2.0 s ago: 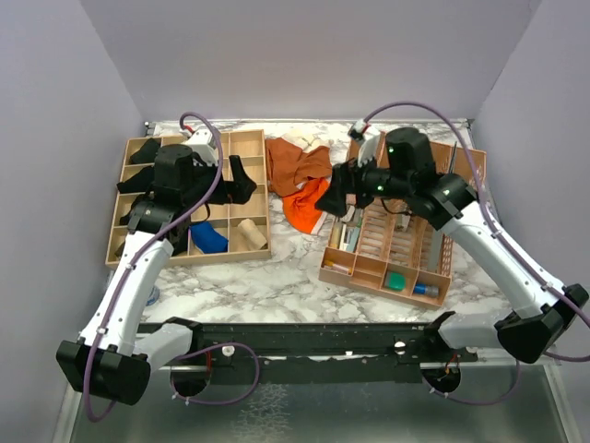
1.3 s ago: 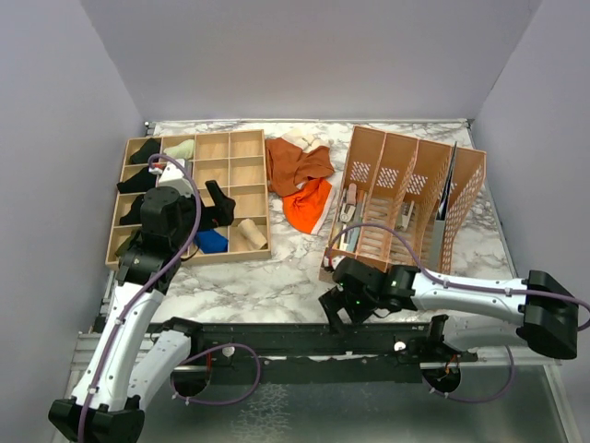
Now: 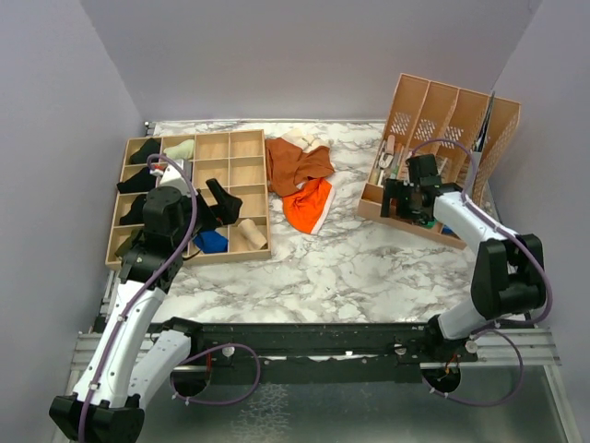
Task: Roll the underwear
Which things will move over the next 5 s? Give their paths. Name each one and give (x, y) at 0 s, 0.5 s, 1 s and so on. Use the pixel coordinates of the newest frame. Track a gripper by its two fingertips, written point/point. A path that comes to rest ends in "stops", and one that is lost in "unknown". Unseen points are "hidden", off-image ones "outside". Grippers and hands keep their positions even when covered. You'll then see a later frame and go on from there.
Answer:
peach desk file organizer: (437, 159) (437, 159) (439, 148) (443, 132) (444, 128) (444, 127) (446, 127) stops
robot's left gripper: (211, 207)/(240, 200) (218, 208)/(246, 201) (222, 206)/(250, 201) (222, 206)/(250, 201) (223, 207)/(251, 203) (225, 211)/(253, 207) (235, 210)/(261, 210) (272, 231)/(297, 236) (278, 251)/(305, 255) (266, 250)/(293, 253) (265, 247)/(292, 251)
robot's right gripper: (382, 215)/(412, 218) (392, 253)/(421, 265) (420, 230)/(446, 247) (440, 203)/(468, 217) (440, 197)/(467, 211) (338, 186)/(363, 190) (350, 174)/(378, 178) (358, 183)/(385, 186) (331, 198)/(355, 203) (323, 210)/(345, 215) (312, 213)/(334, 216)

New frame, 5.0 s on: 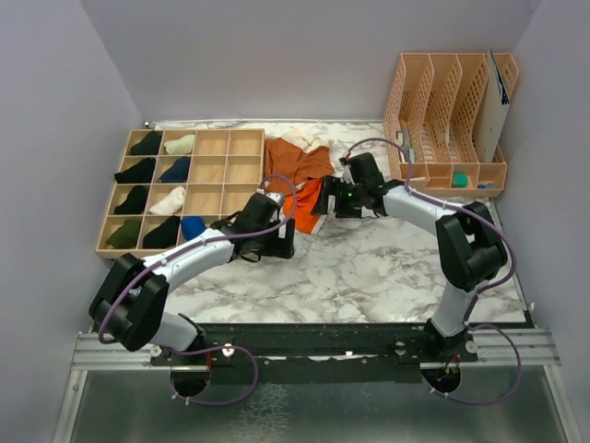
brown underwear with cream waistband: (297, 160) (296, 160) (297, 163) (299, 169) (298, 169) (297, 169) (303, 166) (314, 166) (312, 166) (311, 164) (313, 183)
bright orange underwear: (307, 201) (305, 201) (308, 206) (311, 212) (310, 212) (310, 213) (327, 198) (346, 186) (342, 183) (338, 182) (334, 177)
robot's left gripper: (265, 247)/(292, 251) (267, 222)/(291, 223) (266, 224)/(291, 225) (266, 226)/(290, 227) (263, 228)/(288, 229) (254, 226)/(281, 227) (262, 202)/(291, 205) (297, 166)/(320, 167) (298, 176)/(315, 177) (298, 168)/(298, 168) (320, 153)/(320, 153)
robot's right gripper: (313, 213)/(334, 216) (314, 220)/(326, 221) (327, 229)/(328, 229) (325, 238)/(336, 239) (313, 236)/(332, 237) (310, 224)/(333, 223) (324, 196)/(326, 196) (346, 176)/(348, 176) (342, 177)/(345, 176) (342, 169)/(345, 169) (346, 148)/(356, 149)

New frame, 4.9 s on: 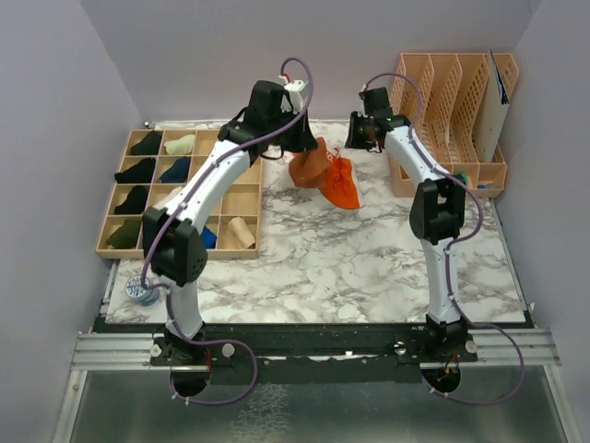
brown underwear with cream waistband: (310, 163) (325, 266) (326, 268) (326, 268) (322, 254) (320, 243) (320, 237) (346, 243) (362, 247) stops
bright orange underwear: (336, 179) (325, 168) stops
robot's left gripper: (314, 145)/(314, 145) (327, 263)/(330, 264) (297, 250)/(323, 259) (265, 252)/(295, 251) (266, 251)/(297, 251) (231, 217)/(263, 211) (238, 217)/(270, 213) (235, 216)/(267, 211) (280, 240)/(307, 244) (327, 259)/(348, 264) (322, 267)/(339, 273)
robot's right gripper: (346, 147)/(352, 147) (363, 194)/(378, 196) (337, 227)/(356, 228) (313, 250)/(331, 243) (319, 244)/(319, 244) (329, 211)/(329, 211) (315, 207)/(315, 207) (348, 197)/(348, 197) (380, 208)/(395, 215) (382, 201)/(398, 207) (386, 201)/(403, 207)

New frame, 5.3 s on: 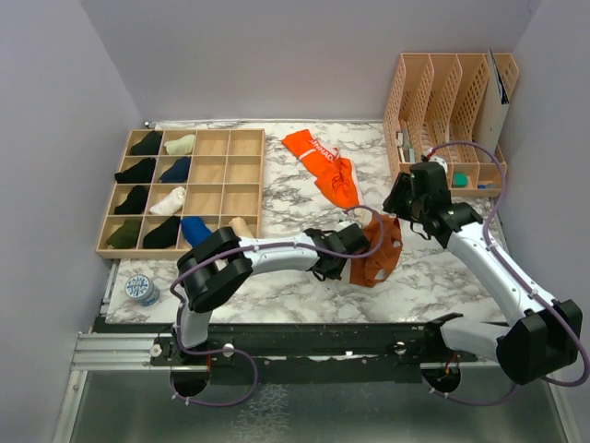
brown underwear with cream waistband: (365, 248) (354, 256) (343, 256) (332, 257) (337, 250) (342, 244) (343, 263) (337, 265) (335, 252) stops
robot's left gripper: (330, 274)/(330, 274) (299, 264)/(299, 264) (284, 264)/(284, 264) (279, 269)/(279, 269) (277, 265)/(277, 265) (284, 232)/(284, 232) (288, 249)/(288, 249) (292, 225)/(292, 225) (270, 200)/(292, 212) (285, 265)/(306, 268) (306, 278)/(326, 281)
robot's right gripper: (387, 202)/(405, 209) (377, 205)/(399, 211) (345, 208)/(364, 208) (331, 219)/(346, 216) (342, 214)/(342, 214) (373, 221)/(373, 221) (379, 232)/(379, 232) (380, 219)/(382, 220) (378, 204)/(396, 210) (362, 271)/(366, 274) (366, 270)/(372, 272)

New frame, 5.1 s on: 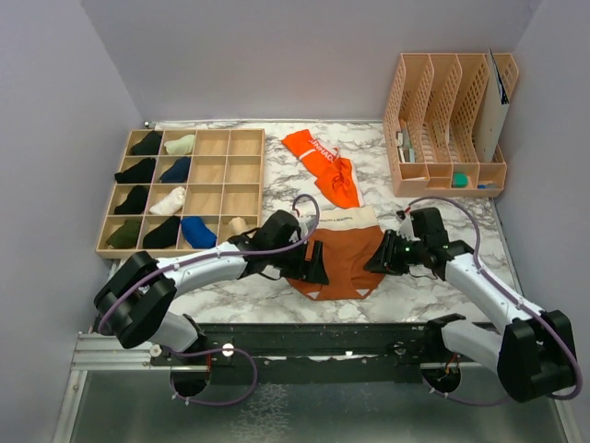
brown underwear with cream waistband: (335, 252) (334, 257) (334, 262) (330, 268) (327, 271) (326, 268) (324, 265) (324, 265) (324, 265) (327, 273) (329, 278)
robot's left gripper: (310, 278)/(328, 282) (313, 292)/(331, 297) (309, 308)/(326, 314) (307, 297)/(329, 305) (291, 242)/(313, 245) (275, 244)/(298, 248) (290, 241)/(314, 246) (323, 226)/(343, 229) (323, 227)/(342, 231) (326, 227)/(345, 230) (333, 209)/(356, 213)
robot's right gripper: (365, 267)/(370, 270) (359, 290)/(365, 293) (367, 304)/(374, 307) (366, 273)/(375, 277) (355, 245)/(361, 247) (367, 242)/(376, 244) (367, 229)/(383, 233) (345, 270)/(351, 272) (324, 295)/(328, 295) (337, 311)/(343, 312) (349, 263)/(358, 265)

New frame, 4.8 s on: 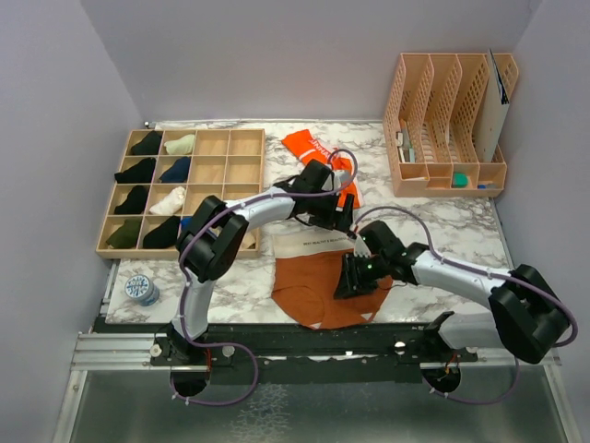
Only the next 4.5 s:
robot's left gripper: (333, 227)/(353, 231) (351, 188)/(372, 196) (360, 222)/(381, 228) (359, 222)/(381, 226) (357, 226)/(379, 231) (357, 226)/(378, 231) (358, 224)/(379, 230) (360, 225)/(379, 230) (366, 223)/(383, 226) (363, 226)/(377, 229)
robot's right gripper: (335, 296)/(343, 296) (392, 256)/(401, 263) (392, 267)/(402, 273) (391, 268)/(399, 272) (386, 269)/(390, 272) (387, 266)/(397, 271) (389, 268)/(398, 272) (390, 269)/(392, 270) stops

